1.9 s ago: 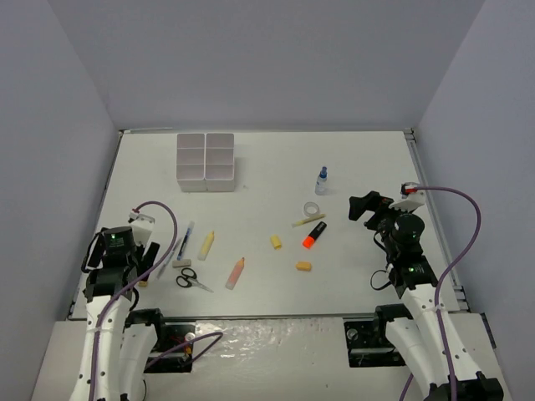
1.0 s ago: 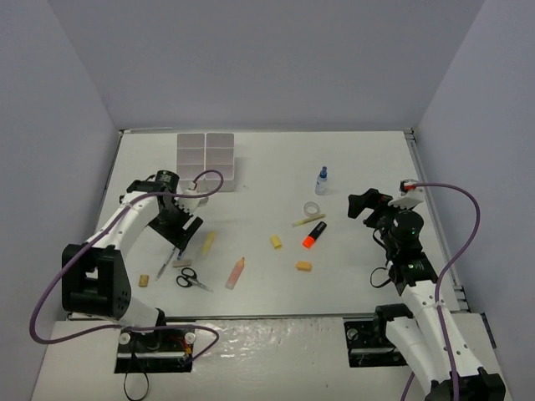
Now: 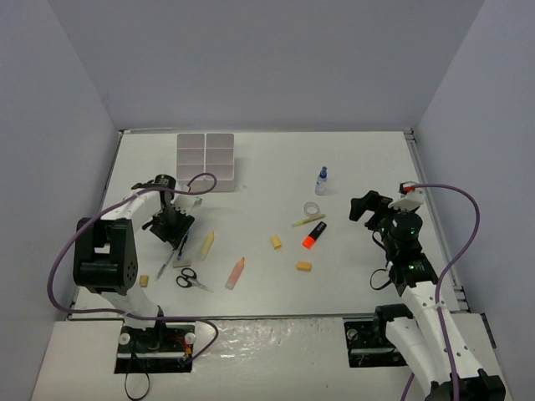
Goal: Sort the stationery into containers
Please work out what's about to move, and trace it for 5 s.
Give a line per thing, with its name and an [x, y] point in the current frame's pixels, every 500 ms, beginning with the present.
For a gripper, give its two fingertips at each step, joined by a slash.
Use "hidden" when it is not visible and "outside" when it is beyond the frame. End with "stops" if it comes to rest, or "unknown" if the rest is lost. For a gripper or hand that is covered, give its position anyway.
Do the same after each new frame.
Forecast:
clear pen: [169, 258] [169, 258] [163, 255] [156, 171] [181, 121] [192, 122] hidden hidden hidden hidden hidden
tan eraser: [144, 281] [144, 281] hidden [133, 278] hidden hidden hidden [133, 278] hidden hidden hidden
robot's left gripper: [167, 241]/[177, 247] [168, 246]/[178, 252] [167, 245]/[170, 246] [155, 146]/[158, 146] [180, 107]/[183, 107] [191, 107]/[194, 107] [191, 127]/[200, 130] [171, 128]/[190, 134] [174, 218]/[190, 228] [181, 229]/[194, 239] [189, 226]/[191, 228]
robot's right gripper: [353, 199]/[382, 207] [354, 200]/[384, 209] [355, 200]/[385, 209] [357, 193]/[388, 202] [361, 184]/[391, 195] [364, 185]/[394, 197] [364, 185]/[394, 197] [364, 185]/[394, 196] [362, 185]/[393, 195] [365, 187]/[397, 197] [366, 188]/[398, 199]

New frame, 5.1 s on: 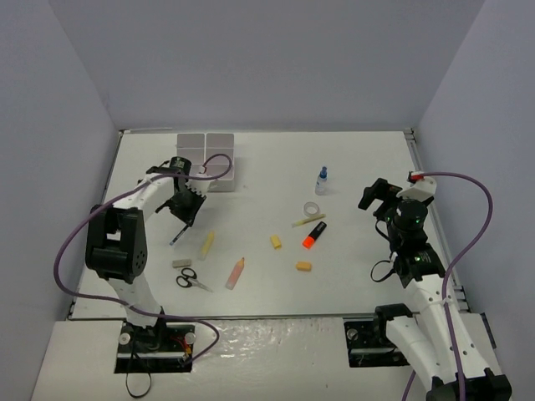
blue pen: [184, 230] [171, 124] [183, 121] hidden hidden hidden hidden hidden hidden hidden hidden
robot's left gripper: [189, 224]/[191, 225] [169, 113]/[172, 113] [188, 117]/[191, 117] [190, 127]/[194, 128] [185, 129]/[199, 131] [140, 148]/[162, 157] [111, 260]/[134, 265] [120, 279]/[136, 283] [122, 277]/[133, 281] [130, 271]/[135, 273] [171, 160]/[175, 164]
robot's right gripper: [366, 188]/[398, 199] [364, 190]/[396, 200] [364, 181]/[396, 193] [364, 181]/[395, 193] [365, 180]/[397, 193] [358, 179]/[390, 189] [344, 168]/[376, 174] [340, 171]/[373, 176] [342, 170]/[375, 176] [346, 169]/[379, 176] [345, 178]/[378, 185]

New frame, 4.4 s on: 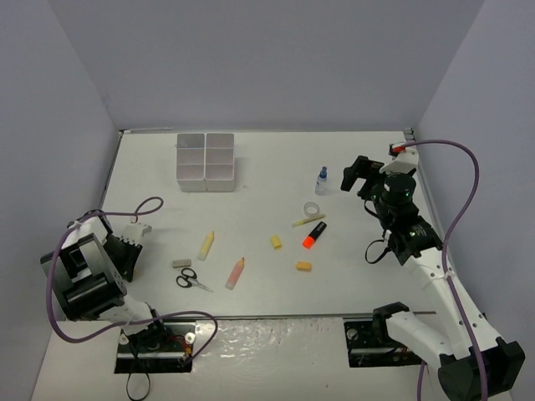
robot's left gripper: [126, 277]/[131, 279] [141, 186]/[146, 189] [187, 154]/[191, 158] [182, 161]/[185, 164] [180, 156]/[190, 167] [177, 170]/[190, 187] [170, 244]/[175, 262] [174, 244]/[178, 263] [176, 247]/[177, 267] [173, 251]/[175, 271] [175, 256]/[176, 258]
robot's right gripper: [345, 169]/[379, 175] [345, 177]/[378, 184] [345, 177]/[379, 183] [345, 178]/[378, 184] [346, 177]/[380, 183] [347, 181]/[381, 186] [348, 186]/[382, 191] stops

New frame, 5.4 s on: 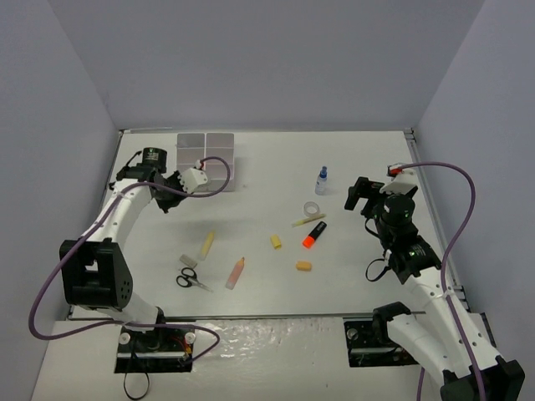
yellow highlighter: [206, 246] [206, 246] [206, 246] [206, 246] [206, 246] [206, 246] hidden [213, 231] stops
robot's left gripper: [176, 205]/[177, 207] [181, 198]/[183, 209] [190, 242]/[184, 260] [189, 247]/[183, 259] [188, 249]/[181, 263] [188, 251]/[183, 263] [187, 254]/[186, 259] [169, 178]/[172, 183] [185, 155]/[188, 159] [179, 145]/[188, 163] [184, 149]/[198, 167]

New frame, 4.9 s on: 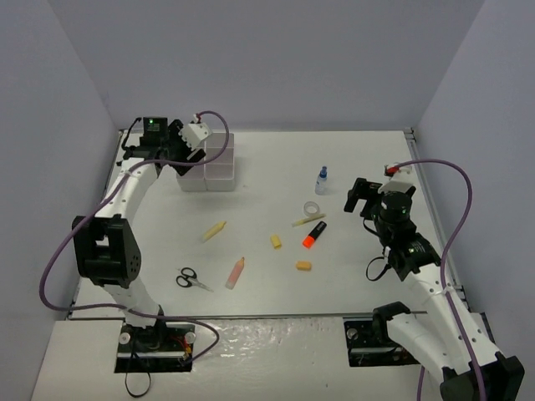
yellow highlighter: [213, 231] hidden hidden [216, 215] [193, 190] [185, 206] [185, 206] [187, 204] [195, 199] [205, 187] [206, 165]
yellow highlighter cap: [276, 241] [276, 241] [276, 241] [276, 241] [276, 241] [276, 241] [276, 241] [272, 231] [254, 173] [221, 121] [194, 128]
robot's left gripper: [180, 146]/[194, 164] [201, 222]/[211, 238] [206, 220]/[214, 233] [212, 225]/[215, 229] [186, 186]/[191, 191] [180, 208]/[186, 212] [180, 208]/[186, 212] [181, 209]/[187, 213] [194, 195]/[199, 199] [205, 186]/[209, 188] [207, 170]/[211, 172]
robot's right gripper: [349, 192]/[383, 197] [319, 200]/[348, 201] [306, 207]/[334, 204] [293, 210]/[319, 204] [264, 235]/[285, 224] [265, 241]/[280, 232] [267, 243]/[277, 237] [269, 240]/[275, 236] [253, 147]/[260, 145] [216, 100]/[218, 97] [191, 120]/[191, 117]

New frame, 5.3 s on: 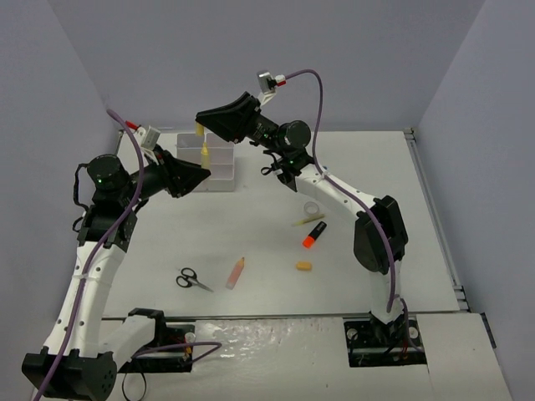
yellow highlighter: [206, 163] [206, 163] [205, 163] [205, 163] [204, 164] [206, 170] [206, 172] [202, 164] [197, 163] [184, 168] [178, 173]
yellow highlighter cap: [200, 127] [203, 130] [203, 134] [202, 137] [203, 142] [204, 148] [205, 150] [201, 146] [197, 147] [189, 153] [184, 159]
robot's left gripper: [206, 169]/[211, 171] [206, 168]/[210, 171] [205, 167]/[210, 170] [205, 167]/[210, 170] [204, 167]/[209, 169] [207, 173]/[210, 176] [206, 173]/[210, 176] [202, 167]/[206, 171] [195, 168]/[200, 172] [180, 171]/[187, 176] [175, 176]/[182, 181]
robot's right gripper: [196, 119]/[197, 116] [202, 120]/[202, 117] [198, 126]/[198, 123] [200, 128]/[200, 124] [196, 136]/[196, 132] [200, 145]/[199, 141] [202, 145]/[201, 140] [196, 165]/[195, 155] [201, 161]/[202, 150] [196, 149]/[210, 135] [178, 148]/[192, 140]

